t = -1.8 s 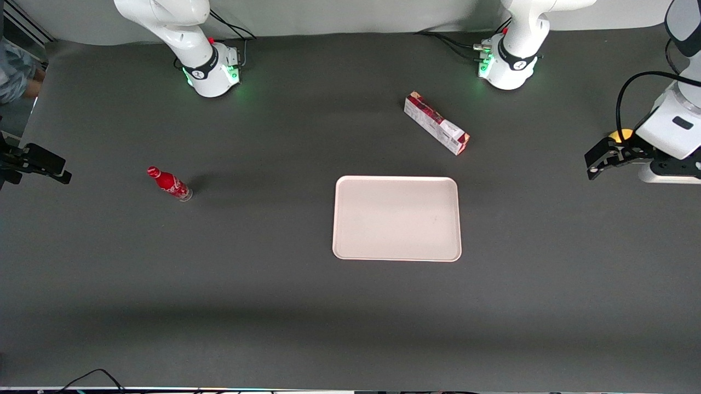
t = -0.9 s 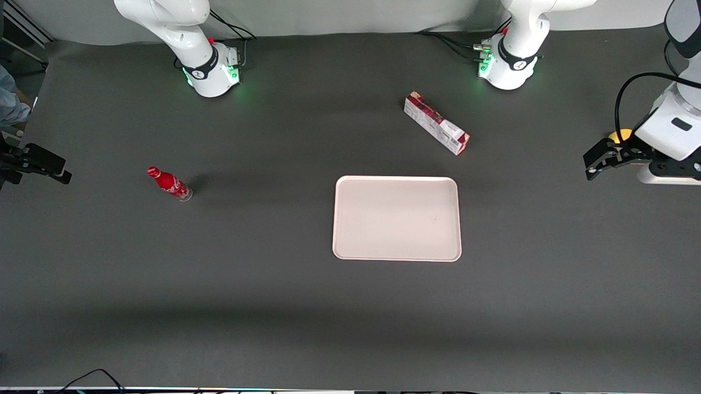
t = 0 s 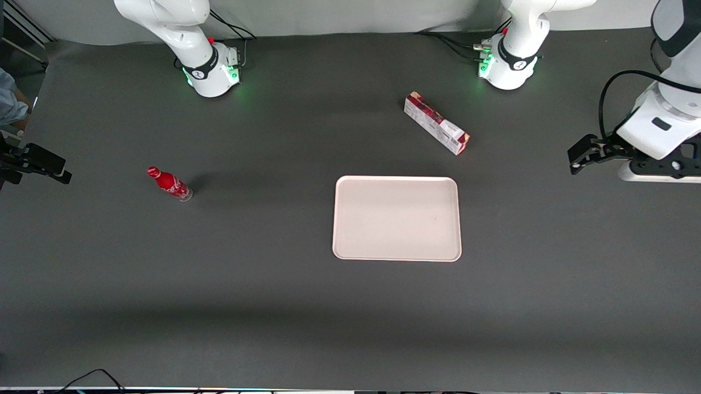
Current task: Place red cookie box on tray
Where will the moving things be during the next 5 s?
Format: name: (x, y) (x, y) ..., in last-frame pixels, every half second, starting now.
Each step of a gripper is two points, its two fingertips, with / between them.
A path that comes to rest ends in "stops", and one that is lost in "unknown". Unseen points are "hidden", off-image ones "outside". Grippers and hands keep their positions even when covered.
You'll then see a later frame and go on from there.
gripper: (572, 170)/(619, 170) (517, 159)/(557, 150) (471, 150)/(502, 133) (450, 139)/(475, 121) (441, 137)/(462, 120) (434, 129)/(455, 112) (432, 130)/(452, 114) (425, 129)/(445, 114) (427, 126)/(439, 117) (432, 123)/(433, 122) (436, 124)/(437, 124)

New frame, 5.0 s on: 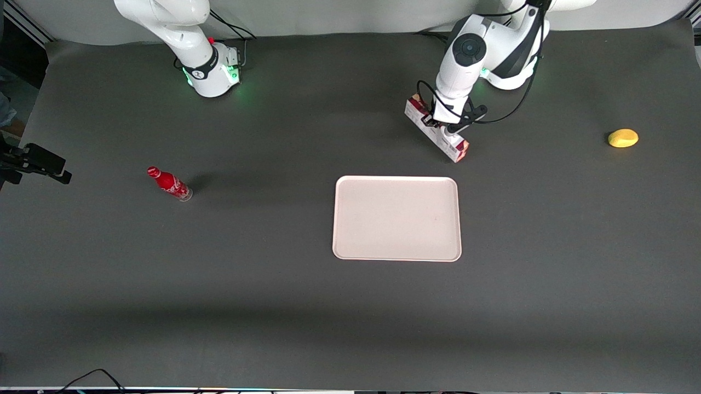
red cookie box: (437, 128) (456, 108) (459, 115) (446, 148) (433, 190) (437, 199) (439, 206) (441, 210) stops
gripper: (435, 124)/(436, 124) (457, 107)/(458, 106) (466, 97)/(468, 97) (447, 136)/(448, 136) (433, 185)/(434, 185) (440, 204)/(441, 204) (438, 204)/(440, 204) (441, 207)/(442, 208) (440, 210)/(446, 210) (429, 208)/(458, 211) (433, 211)/(465, 214)

